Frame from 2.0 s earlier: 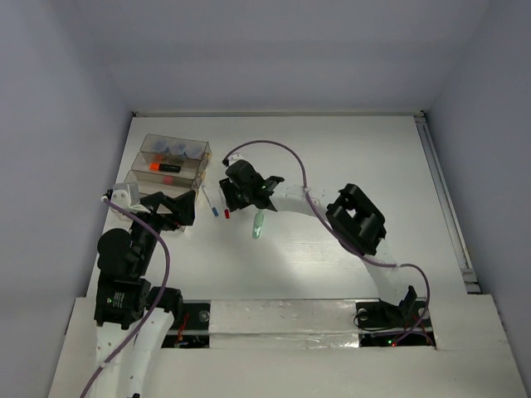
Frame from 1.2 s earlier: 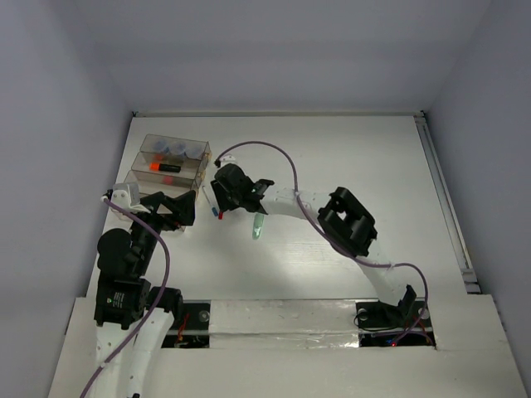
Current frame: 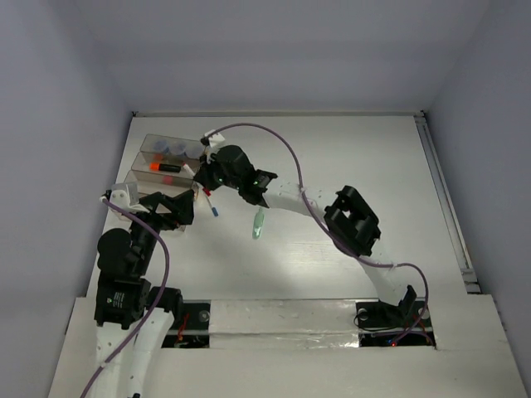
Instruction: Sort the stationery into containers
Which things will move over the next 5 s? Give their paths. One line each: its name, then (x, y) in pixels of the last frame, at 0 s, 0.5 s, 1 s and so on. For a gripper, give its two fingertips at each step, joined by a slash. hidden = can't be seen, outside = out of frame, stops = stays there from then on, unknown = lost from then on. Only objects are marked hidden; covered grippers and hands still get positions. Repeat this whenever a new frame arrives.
white marker with red cap: (197, 180) (182, 179) (167, 177) (170, 191) (172, 196) stops
white marker with blue cap: (210, 201) (210, 201) (210, 201) (210, 201) (210, 201) (210, 201) hidden (216, 201) (216, 199) (176, 179) (169, 177)
right gripper: (202, 185)/(194, 177) (185, 183)/(179, 176) (169, 182)/(163, 175) (175, 190)/(163, 181) (193, 203)/(180, 190) (214, 206)/(202, 193) (214, 215)/(202, 188) (223, 212)/(213, 194) (224, 211)/(214, 194) (184, 189)/(177, 182) (176, 186)/(168, 179)

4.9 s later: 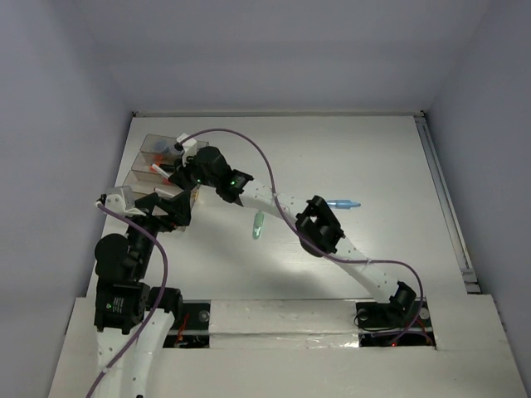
white marker with blue cap: (168, 175) (173, 184) (176, 189) stops
translucent green highlighter cap: (257, 229) (257, 229) (257, 229) hidden hidden hidden hidden hidden hidden hidden (271, 223)
left gripper: (190, 190)/(189, 223) (190, 190)/(189, 223) (190, 190)/(189, 223) (191, 189)/(190, 223) (191, 189)/(190, 222) (192, 190)/(191, 221) (193, 189)/(192, 221) (193, 189)/(192, 221) (194, 188)/(193, 219) (220, 203)/(216, 218) (242, 209)/(238, 215)
right gripper: (175, 184)/(168, 178) (179, 192)/(168, 184) (182, 190)/(168, 177) (226, 225)/(216, 200) (250, 248)/(242, 219) (250, 247)/(245, 223) (252, 244)/(249, 228) (253, 243)/(251, 230) (269, 245)/(266, 233) (272, 237)/(270, 229) (274, 233)/(271, 228)

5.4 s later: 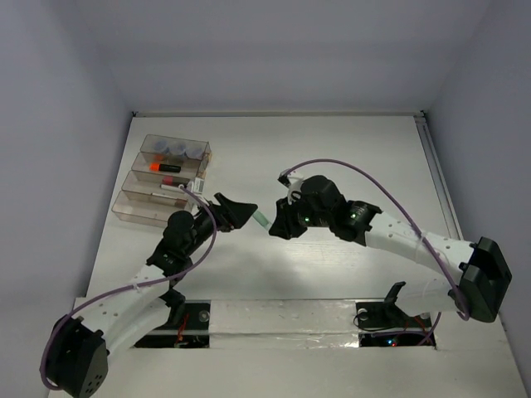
green highlighter: (261, 218) (260, 220) (260, 219) (260, 220) (262, 222) (263, 228) (263, 230) (269, 227) (273, 226) hidden hidden
translucent green highlighter cap: (268, 226) (268, 228) (267, 227) (266, 228) (266, 231) (267, 237) (267, 238) (270, 234) (272, 232) hidden hidden
left gripper: (257, 205)/(255, 210) (262, 202)/(258, 208) (264, 203)/(260, 209) (267, 204)/(263, 210) (269, 205)/(265, 212) (271, 207)/(266, 214) (272, 217)/(268, 223) (268, 220)/(265, 226) (264, 225)/(261, 231) (258, 225)/(253, 234) (256, 227)/(251, 235)
right gripper: (271, 235)/(269, 231) (271, 238)/(269, 234) (270, 236)/(267, 232) (268, 237)/(266, 233) (269, 241)/(266, 237) (270, 247)/(267, 243) (272, 251)/(268, 247) (277, 255)/(274, 250) (283, 252)/(275, 246) (280, 253)/(265, 257) (274, 245)/(268, 242)

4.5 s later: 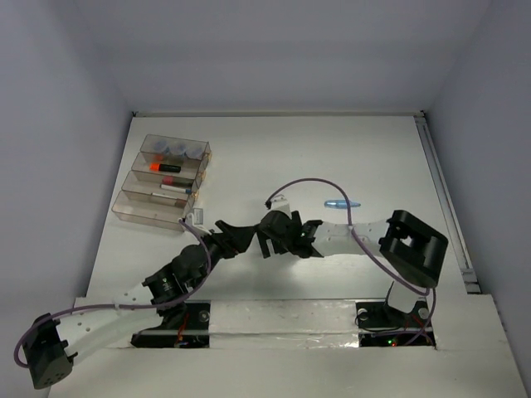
green highlighter: hidden hidden (280, 234) (276, 233) (276, 232) (277, 231) (276, 231) (276, 230) (269, 238) (272, 227) (272, 212)
translucent green highlighter cap: hidden hidden (283, 241) (280, 241) (281, 240) (282, 240) (281, 239) (281, 239) (277, 248) (282, 236) (284, 221)
left gripper: (258, 225)/(253, 234) (256, 227)/(251, 235) (265, 229)/(259, 242) (274, 223)/(269, 234) (278, 220)/(272, 230) (277, 220)/(272, 229) (276, 221)/(271, 229) (275, 220)/(271, 227) (278, 218)/(270, 233) (258, 222)/(264, 232) (254, 224)/(268, 231)
right gripper: (280, 253)/(265, 257) (274, 245)/(268, 242) (288, 251)/(284, 245) (284, 252)/(279, 245) (284, 252)/(279, 244) (284, 251)/(279, 244) (283, 251)/(278, 244) (283, 250)/(278, 243) (280, 258)/(275, 252) (285, 245)/(280, 240) (286, 228)/(281, 224)

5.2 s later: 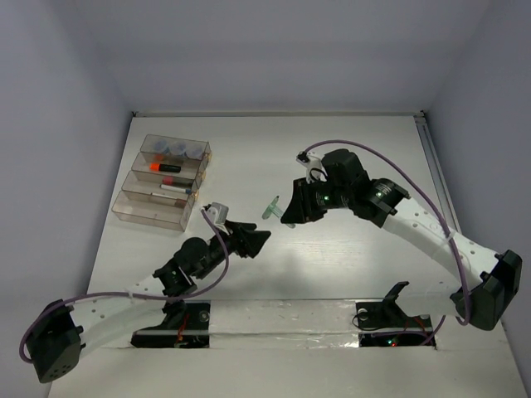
green highlighter: (270, 208) (269, 216) (269, 217) (272, 220) (274, 223) (274, 221) (275, 220) (275, 218) (275, 219) (274, 225) (275, 227)
translucent green highlighter cap: (283, 217) (284, 224) (284, 226) (287, 228) (290, 230) (291, 228) (291, 228) (291, 227) (291, 226) (290, 221) (287, 216)
left gripper: (257, 225)/(271, 232) (263, 221)/(273, 227) (265, 221)/(274, 227) (267, 226)/(277, 235) (257, 220)/(271, 234) (265, 221)/(278, 234) (271, 223)/(281, 232) (271, 223)/(280, 230) (270, 224)/(279, 230) (269, 229)/(277, 236) (270, 230)/(278, 239)
right gripper: (285, 224)/(280, 220) (285, 230)/(280, 227) (285, 232)/(280, 228) (289, 233)/(284, 230) (292, 234)/(287, 231) (292, 233)/(287, 230) (292, 233)/(287, 230) (291, 232)/(286, 228) (293, 231)/(288, 227) (292, 223)/(288, 219) (288, 214)/(284, 210)

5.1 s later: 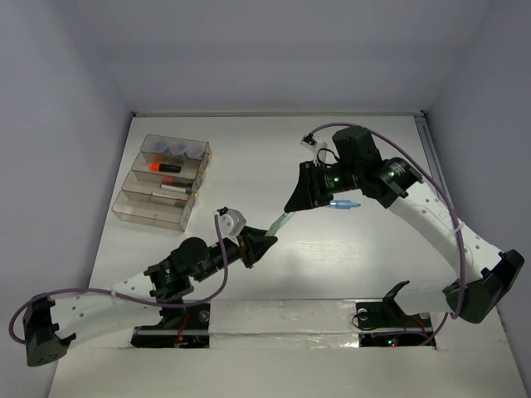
green highlighter: (275, 227) (276, 229) (275, 228) (276, 227) (275, 228) (271, 231) (268, 238) (263, 240) (260, 235) (271, 212) (249, 197)
translucent green highlighter cap: (287, 216) (284, 216) (285, 215) (284, 217) (279, 221) (273, 225) (270, 233) (265, 235) (262, 230) (274, 204) (249, 188)
left gripper: (270, 231)/(278, 239) (270, 234)/(279, 241) (270, 232)/(278, 240) (271, 231)/(280, 239) (271, 231)/(279, 240) (267, 233)/(277, 241) (262, 240)/(271, 250) (258, 245)/(266, 253) (256, 237)/(266, 248) (267, 215)/(277, 222) (246, 202)/(257, 202)
right gripper: (287, 213)/(284, 209) (282, 211)/(278, 206) (285, 211)/(280, 207) (283, 213)/(279, 209) (277, 221)/(273, 217) (270, 224)/(265, 219) (269, 235)/(264, 230) (264, 238)/(259, 233) (260, 232)/(254, 225) (288, 227)/(271, 211) (319, 227)/(301, 205)

